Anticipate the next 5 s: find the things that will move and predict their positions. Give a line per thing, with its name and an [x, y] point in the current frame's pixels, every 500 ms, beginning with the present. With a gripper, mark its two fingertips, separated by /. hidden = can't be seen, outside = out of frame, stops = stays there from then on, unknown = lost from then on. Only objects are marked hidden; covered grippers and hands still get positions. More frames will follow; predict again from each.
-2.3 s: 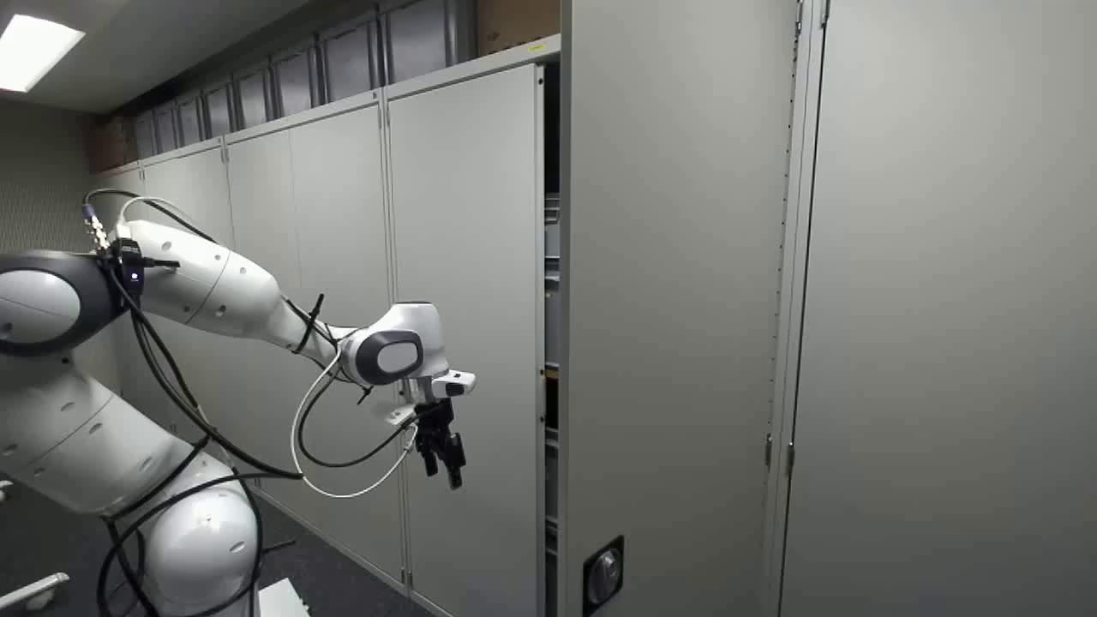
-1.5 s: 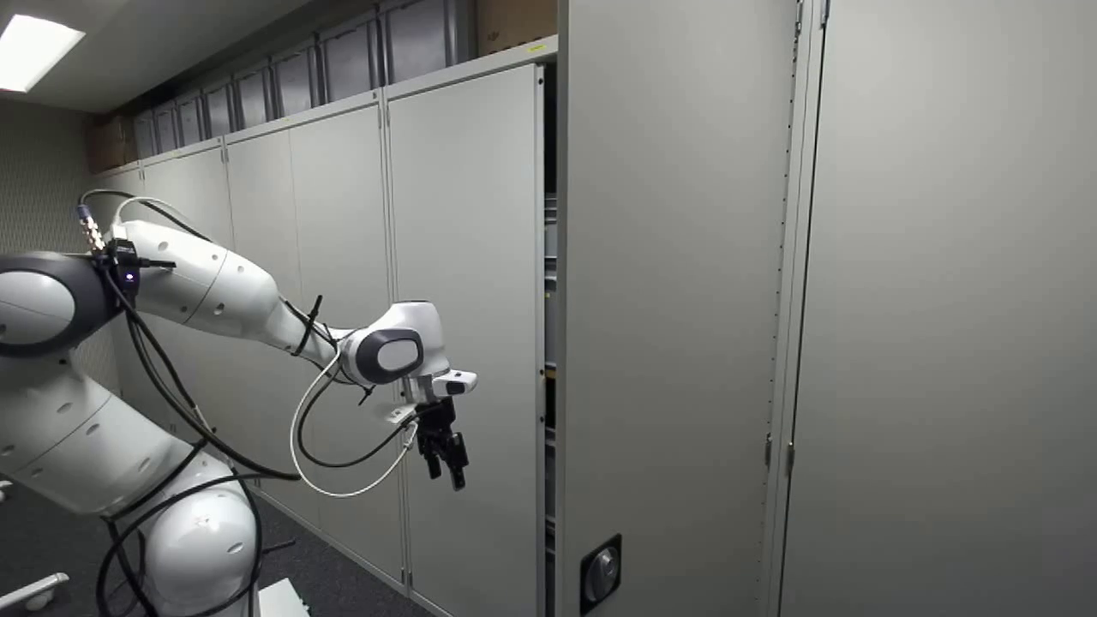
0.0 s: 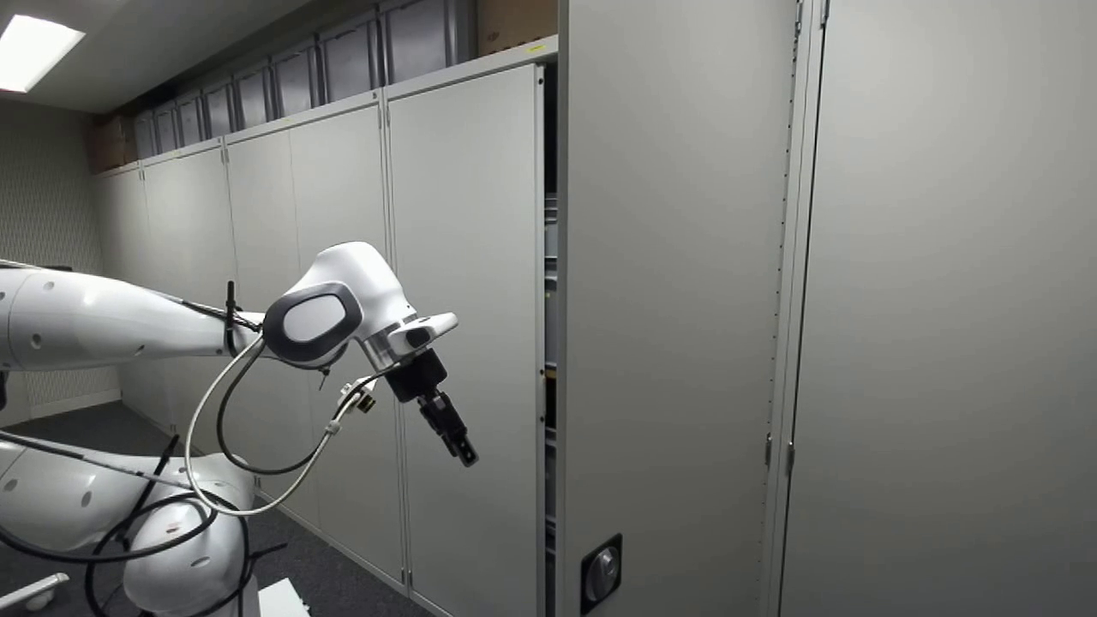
gripper: [475, 463]/[462, 454] [492, 457]/[475, 450] [502, 488]/[479, 472] [507, 516]/[476, 495] [533, 488]/[500, 474] [560, 479]/[527, 463] [589, 481]/[551, 461] [592, 481]/[553, 461] [595, 467]/[559, 450] [598, 436]/[562, 427] [597, 422]/[560, 415]

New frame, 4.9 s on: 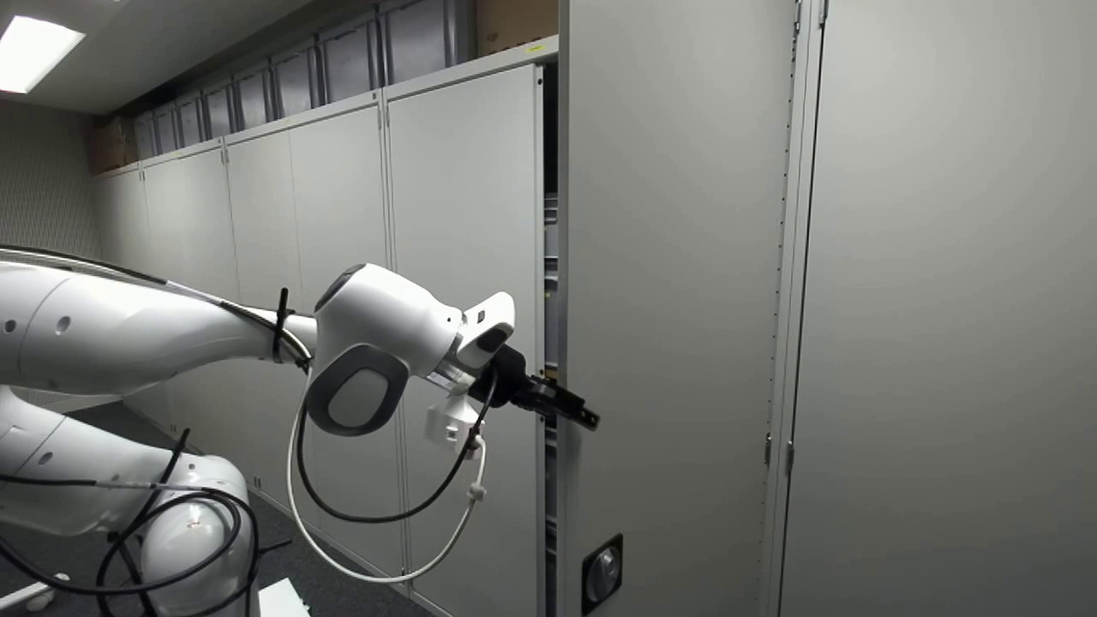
grey cabinet door: [672, 308] [667, 308] [662, 306] [657, 305] [652, 303] [647, 302] [640, 301] [634, 300] stops
gripper: [597, 424]/[561, 417] [593, 415]/[556, 409] [582, 404]/[545, 398] [570, 397]/[533, 393] [560, 388]/[523, 386] [545, 373]/[509, 374] [531, 352]/[495, 356] [520, 342]/[483, 349] stops

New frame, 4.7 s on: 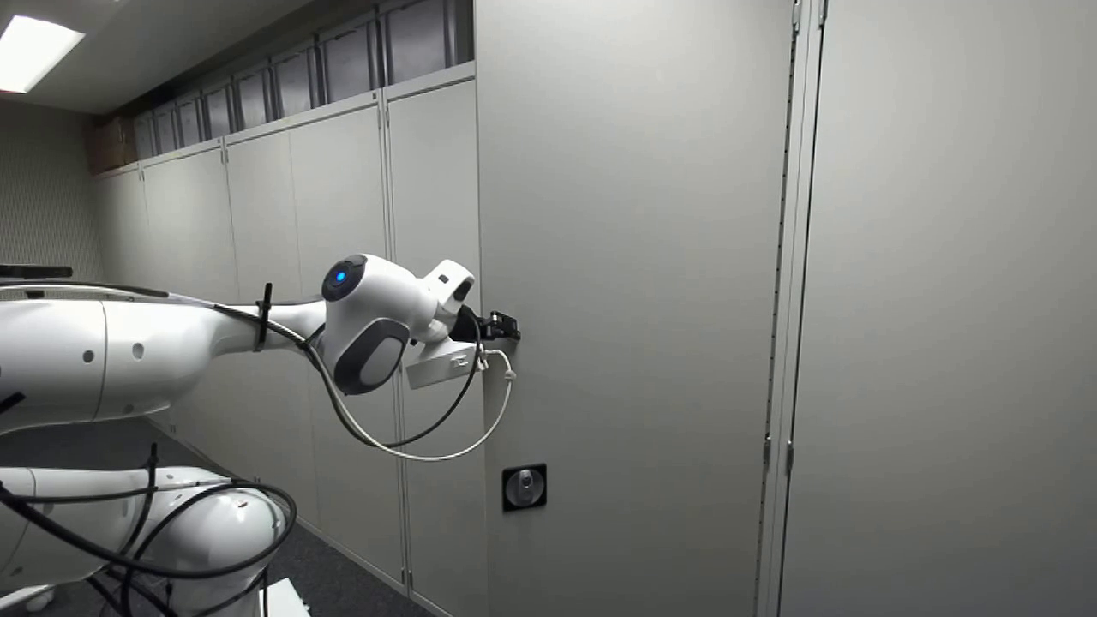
gripper: [518, 338]/[481, 350] [518, 338]/[480, 351] [518, 337]/[480, 352] [518, 337]/[480, 353] [496, 302]/[461, 321] [489, 292]/[455, 311] [493, 290]/[459, 309] [495, 289]/[462, 308] stops

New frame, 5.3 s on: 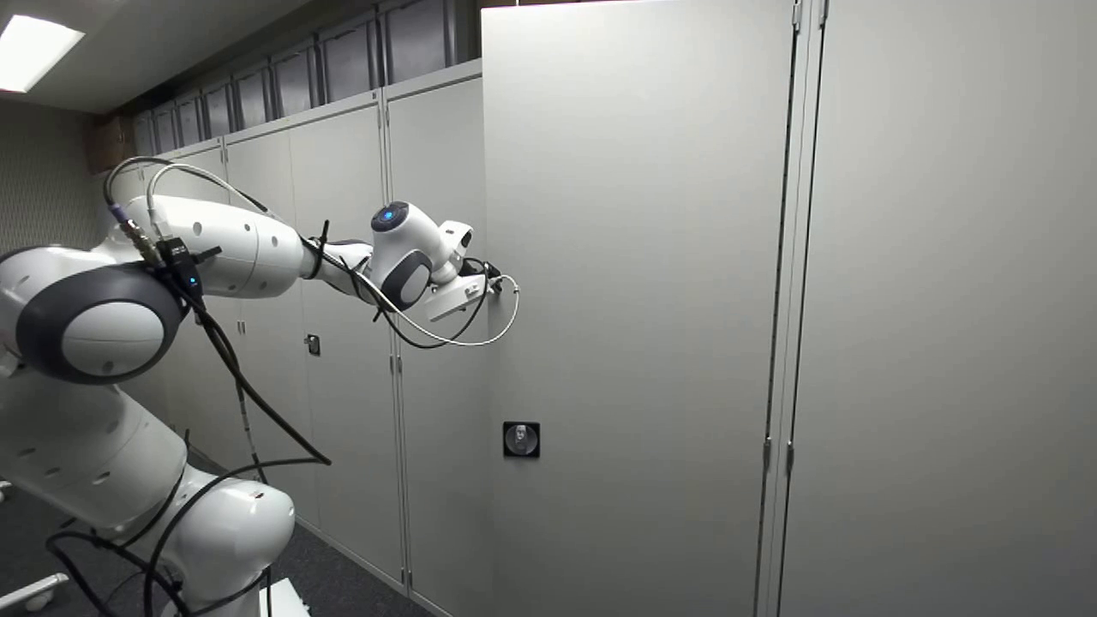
gripper: [500, 291]/[467, 307] [500, 291]/[467, 307] [500, 291]/[467, 307] [500, 291]/[467, 307] [496, 297]/[463, 313] [469, 301]/[436, 316] [454, 304]/[418, 318] [442, 301]/[404, 313] [452, 291]/[415, 302] [474, 294]/[438, 305] [507, 297]/[473, 308]

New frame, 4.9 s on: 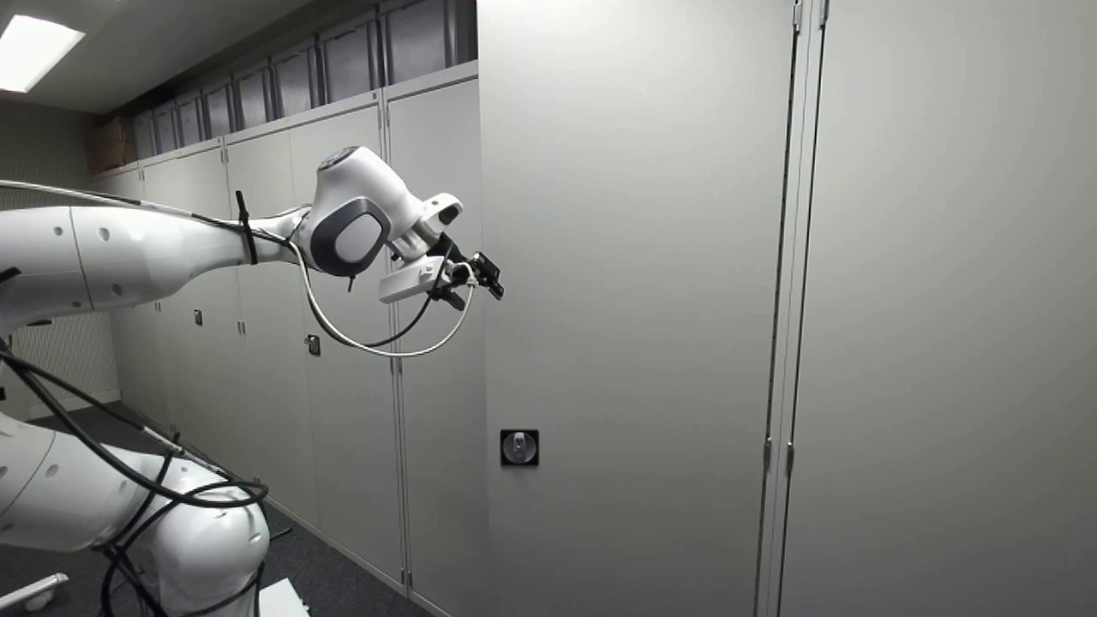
gripper: [503, 296]/[467, 307] [520, 302]/[505, 308] [509, 295]/[508, 296] [504, 289]/[504, 289] [501, 288]/[501, 288] [500, 288]/[499, 288] [503, 287]/[503, 287] [508, 286]/[507, 286] [511, 283]/[510, 283] stops

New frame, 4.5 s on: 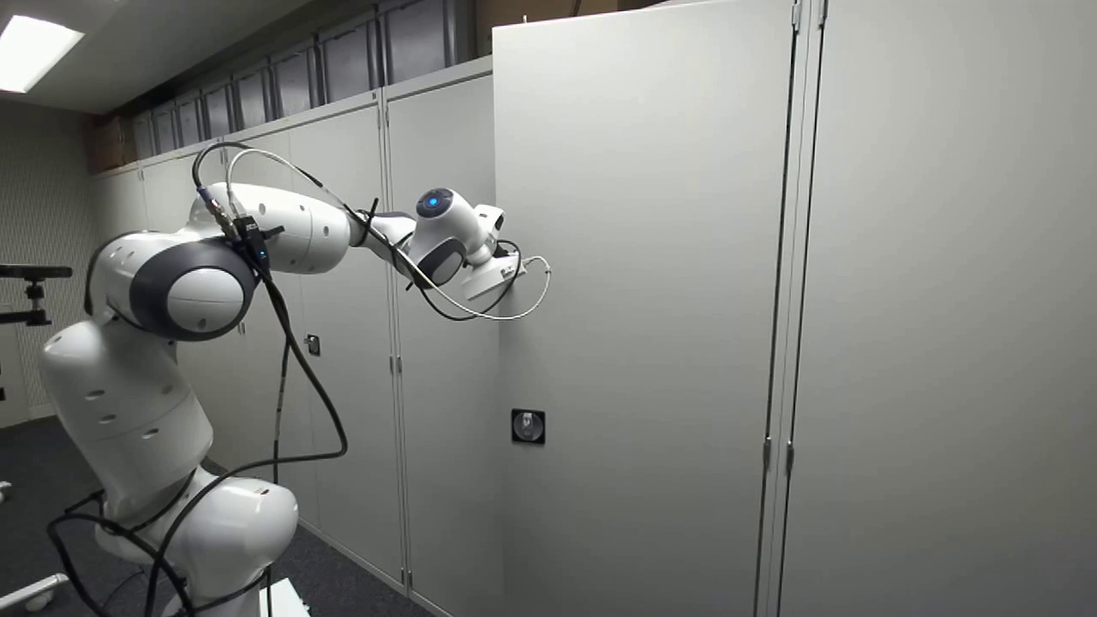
gripper: [513, 281]/[513, 281] [518, 281]/[517, 281] [523, 280]/[522, 280] [527, 278]/[527, 278] [531, 276]/[531, 276] [535, 275]/[535, 275] [540, 276]/[540, 276] [545, 278]/[545, 278] stops

